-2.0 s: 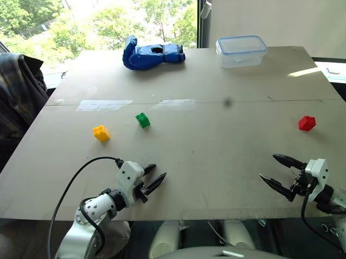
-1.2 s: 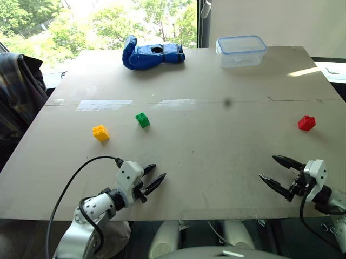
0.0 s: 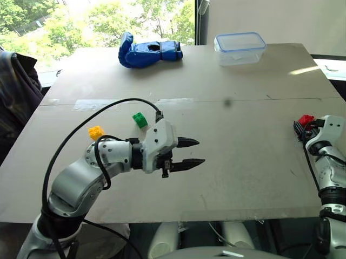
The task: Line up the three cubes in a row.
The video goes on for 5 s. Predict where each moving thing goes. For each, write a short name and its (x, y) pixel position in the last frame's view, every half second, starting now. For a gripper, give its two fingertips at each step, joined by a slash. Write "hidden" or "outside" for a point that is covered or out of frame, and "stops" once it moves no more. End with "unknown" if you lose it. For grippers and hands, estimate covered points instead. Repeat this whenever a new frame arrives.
red cube: (306, 122) (292, 121) (260, 132) (245, 142) (236, 149) (237, 149) (239, 150) (240, 149) (240, 148) (240, 148) (243, 149)
left gripper: (200, 143)/(205, 160) (197, 140)/(202, 156) (189, 143)/(193, 160) (183, 147)/(186, 165) (180, 151)/(181, 169) (179, 153)/(181, 172) (180, 155)/(181, 174) (181, 155)/(182, 173) (181, 154)/(182, 173) (161, 129)/(170, 143) (133, 116)/(149, 121)
right gripper: (312, 121)/(295, 121) (295, 119)/(282, 122) (261, 127)/(252, 136) (245, 136)/(238, 149) (235, 141)/(231, 157) (235, 138)/(235, 158) (235, 137)/(237, 159) (238, 135)/(240, 157) (240, 134)/(242, 156) (244, 128)/(248, 155) (225, 109)/(221, 134)

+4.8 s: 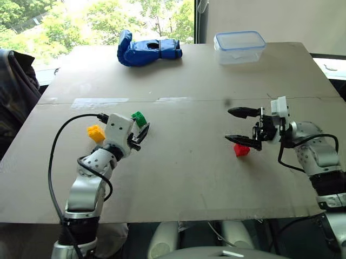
green cube: (139, 119) (143, 118) hidden hidden hidden (142, 114) (189, 123) (211, 145) (211, 146) (212, 148) (215, 148)
left gripper: (133, 117)/(150, 122) (132, 115)/(149, 119) (133, 116)/(148, 118) (134, 116)/(146, 118) (133, 115)/(145, 117) (137, 115)/(148, 118) (186, 121)/(192, 130) (208, 141)/(210, 152) (208, 142)/(210, 153) (209, 143)/(211, 155) (213, 144)/(215, 155)
right gripper: (228, 111)/(224, 137) (222, 107)/(215, 130) (222, 107)/(214, 130) (221, 108)/(213, 130) (221, 108)/(213, 130) (221, 108)/(212, 130) (237, 115)/(234, 142) (256, 128)/(252, 154) stops

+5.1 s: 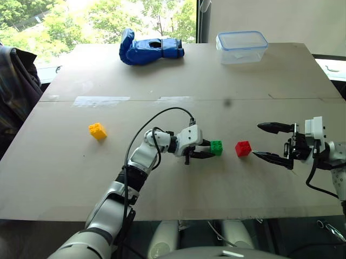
yellow cube: (98, 131) (98, 131) (98, 131) (98, 131) (98, 131) (100, 130) (101, 129) (104, 128) (102, 129) (105, 127) (130, 126)
left gripper: (214, 144)/(216, 155) (214, 140)/(216, 163) (215, 141)/(217, 165) (218, 142)/(221, 168) (218, 142)/(221, 168) (173, 139)/(184, 155) (127, 135)/(147, 143) (90, 134)/(117, 133) (90, 130)/(116, 129) (95, 127)/(117, 128) (125, 126)/(136, 129)
right gripper: (257, 126)/(251, 152) (258, 126)/(252, 152) (258, 126)/(252, 152) (258, 128)/(252, 154) (258, 128)/(253, 154) (248, 123)/(243, 150) (237, 119)/(233, 146) (225, 112)/(222, 140) (222, 113)/(217, 140) (224, 112)/(218, 140) (229, 115)/(224, 142)

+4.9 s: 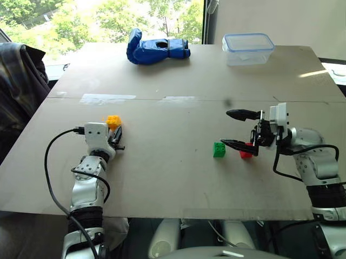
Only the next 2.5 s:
yellow cube: (114, 122) (196, 140) (195, 144) (195, 147) stops
left gripper: (109, 124)/(121, 125) (192, 137)/(196, 148) (192, 140)/(196, 151) (192, 142)/(195, 154) (192, 141)/(193, 158) (191, 139)/(192, 161)
right gripper: (226, 113)/(220, 140) (243, 125)/(240, 152) (251, 130)/(247, 156) (260, 134)/(255, 161) (262, 138)/(258, 163) (263, 138)/(259, 164)

